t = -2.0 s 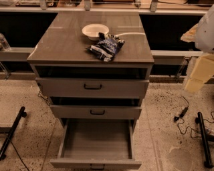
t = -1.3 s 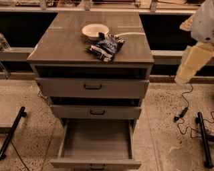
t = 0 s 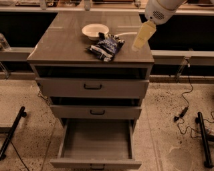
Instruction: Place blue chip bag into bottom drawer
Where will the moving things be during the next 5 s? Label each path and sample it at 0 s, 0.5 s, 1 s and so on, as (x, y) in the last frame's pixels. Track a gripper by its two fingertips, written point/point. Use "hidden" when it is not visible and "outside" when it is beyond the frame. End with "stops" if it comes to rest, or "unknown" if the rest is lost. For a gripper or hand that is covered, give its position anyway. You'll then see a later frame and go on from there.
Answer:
blue chip bag: (108, 47) (108, 47) (108, 47) (108, 47) (109, 47) (111, 46) (114, 44) (114, 40) (111, 41) (108, 44) (104, 49)
robot gripper: (134, 50)/(148, 11) (121, 48)/(135, 12) (106, 48)/(119, 16) (99, 49)/(110, 20) (101, 49)/(110, 26) (104, 48)/(110, 33) (109, 44)/(112, 39) (109, 40)/(111, 36) (106, 41)/(108, 36) (104, 44)/(105, 39) (100, 49)/(102, 44)

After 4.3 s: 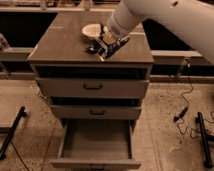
blue chip bag: (110, 43) (105, 47) (100, 52) (97, 59) (97, 73) (98, 87) (99, 102) (99, 106) (105, 122) (105, 120) (106, 119)
robot gripper: (105, 42)/(106, 37) (101, 47)/(103, 42) (97, 52)/(100, 47) (95, 60)/(98, 54) (95, 74)/(98, 68) (96, 88)/(98, 82) (97, 103)/(99, 96) (97, 107)/(99, 100) (103, 123)/(104, 116) (103, 121)/(104, 114) (104, 119)/(105, 113)

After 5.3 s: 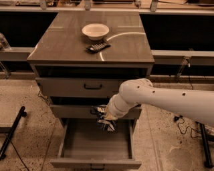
blue chip bag: (106, 118) (109, 123) (112, 127) (115, 131) (113, 133) (109, 133) (108, 134) (106, 135) (107, 136) stops
robot gripper: (104, 119)/(105, 113) (108, 124)/(109, 118) (112, 128)/(112, 122) (115, 132)/(115, 126) (113, 133)/(114, 128) (110, 133)/(111, 128) (108, 134)/(109, 129) (107, 135)/(108, 130) (108, 136)/(109, 131) stops

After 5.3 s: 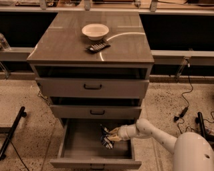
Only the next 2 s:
blue chip bag: (107, 137) (108, 142) stops
robot gripper: (107, 138)/(109, 133) (109, 146)/(113, 126) (115, 148)/(118, 123) (122, 147)/(125, 122) (128, 147)/(132, 122)

